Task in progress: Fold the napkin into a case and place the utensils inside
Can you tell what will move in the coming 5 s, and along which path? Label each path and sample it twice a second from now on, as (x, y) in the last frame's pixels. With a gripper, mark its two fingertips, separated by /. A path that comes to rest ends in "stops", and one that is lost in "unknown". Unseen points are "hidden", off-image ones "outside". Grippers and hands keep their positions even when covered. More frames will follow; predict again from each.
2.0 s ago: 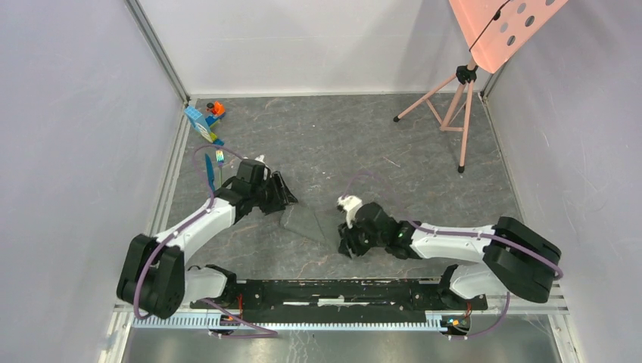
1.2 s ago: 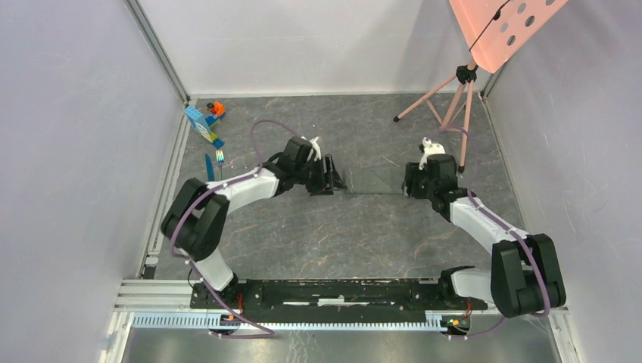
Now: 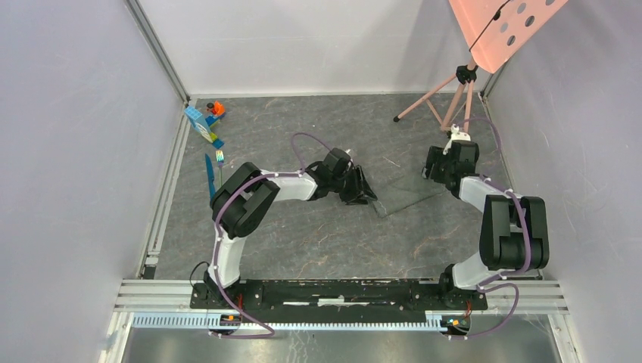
grey cloth napkin: (404, 193) (392, 174) (387, 169) stops
iridescent fork: (221, 178) (221, 178) (221, 178) (221, 178) (221, 178) (221, 178) (221, 178) (221, 178) (225, 179) (246, 187) (290, 206)
robot's left gripper: (367, 201)/(376, 198) (357, 184)/(369, 181) (365, 180)/(374, 178) (373, 192)/(377, 190) (373, 190)/(382, 188) (329, 179)/(348, 179) (206, 184)/(225, 173) (211, 172)/(225, 167) (218, 172)/(228, 169) (253, 187)/(253, 187) (321, 212)/(323, 211)
robot's right gripper: (423, 170)/(441, 173) (390, 145)/(405, 143) (385, 135)/(400, 133) (379, 143)/(386, 144) (384, 135)/(394, 136) (374, 166)/(388, 166) (353, 169)/(367, 163) (353, 173)/(366, 166) (352, 174)/(365, 167) (356, 176)/(370, 170) (350, 197)/(366, 190)

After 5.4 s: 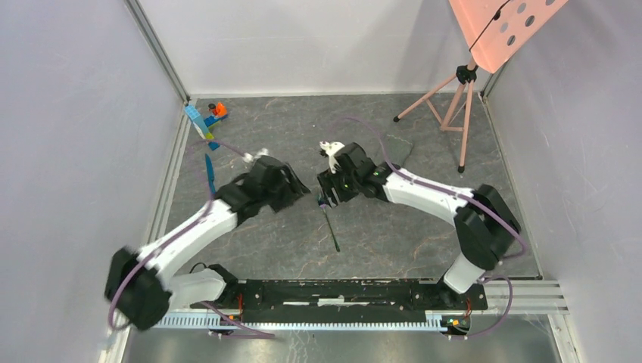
iridescent fork: (329, 224) (329, 224) (334, 213) (363, 174) (399, 136) (400, 132) (399, 135) (399, 139) hidden hidden hidden
robot's left gripper: (293, 201)/(308, 192) (254, 192)/(271, 183) (254, 193)/(271, 184) (296, 194)/(312, 188) (366, 202)/(372, 200) (374, 206)/(377, 204) (376, 204)/(379, 202) stops
robot's right gripper: (326, 201)/(342, 191) (322, 217)/(333, 209) (324, 212)/(324, 212) (370, 139)/(370, 139) (406, 127)/(406, 127) (405, 125)/(405, 125) (404, 125)/(404, 125) (402, 132)/(402, 132) (401, 144)/(401, 144) (401, 156)/(401, 156) (400, 158)/(400, 158)

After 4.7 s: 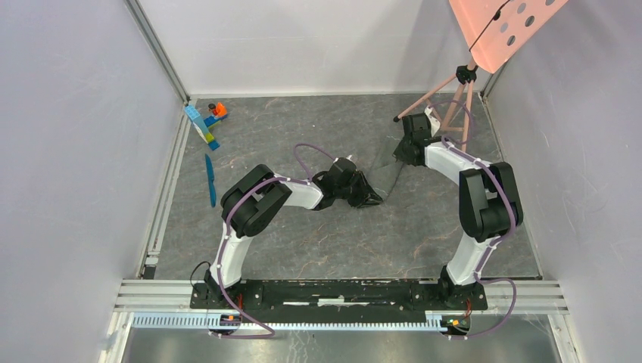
blue knife: (211, 180) (211, 180) (211, 180) (211, 180) (211, 180) (213, 182) (230, 192) (279, 209) (289, 211) (293, 210) (297, 195)
robot's left gripper: (379, 202)/(382, 201) (379, 202)/(382, 201) (356, 214)/(366, 210) (231, 205)/(247, 191) (203, 191)/(219, 180) (211, 198)/(221, 192) (234, 208)/(236, 207) (283, 228)/(286, 227) (291, 230)/(293, 229) (292, 230)/(295, 229) (294, 219)/(306, 215)
robot's right gripper: (400, 157)/(400, 157) (399, 158)/(400, 159) (392, 140)/(407, 143) (347, 176)/(360, 169) (347, 183)/(359, 173) (347, 183)/(358, 173) (347, 186)/(359, 177) (328, 194)/(341, 192) (301, 209)/(312, 212) (287, 206)/(288, 207) (292, 196)/(292, 196)

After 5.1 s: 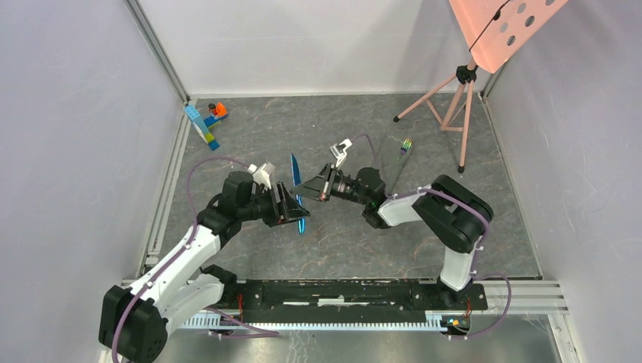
blue knife: (298, 194) (299, 188) (288, 186) (288, 188) (296, 183) (337, 161) (392, 134) (396, 136) (396, 142) (389, 153) (386, 161)
robot's left gripper: (298, 218)/(309, 214) (307, 210)/(307, 210) (292, 207)/(292, 207) (291, 209)/(291, 209) (291, 210)/(291, 210) (296, 206)/(305, 206) (353, 207)/(358, 205) (370, 206)/(373, 205) (372, 204)/(374, 202) stops
robot's right gripper: (292, 191)/(292, 191) (297, 183)/(298, 183) (287, 173)/(301, 172) (282, 191)/(292, 189) (284, 190)/(288, 189) (345, 155)/(347, 155) (394, 133)/(396, 134) (399, 133)/(401, 134) (395, 144)/(397, 145) (390, 152)/(392, 153) (388, 159)/(390, 160)

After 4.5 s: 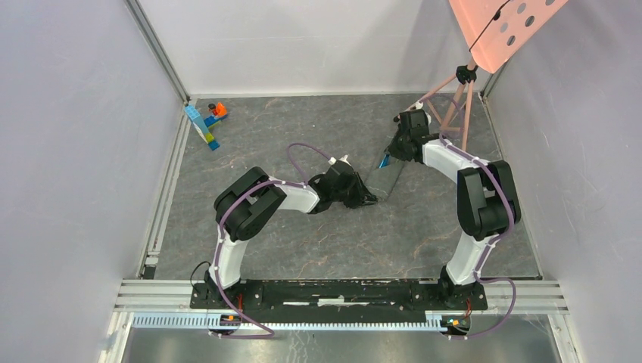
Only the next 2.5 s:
robot's left gripper: (374, 202)/(376, 201) (374, 201)/(377, 200) (374, 201)/(377, 200) (366, 205)/(373, 202) (347, 184)/(356, 183) (250, 129)/(276, 137)
robot's right gripper: (390, 152)/(392, 153) (388, 159)/(390, 160) (385, 158)/(392, 162) (383, 142)/(400, 146) (384, 146)/(409, 138) (446, 138)/(484, 122)

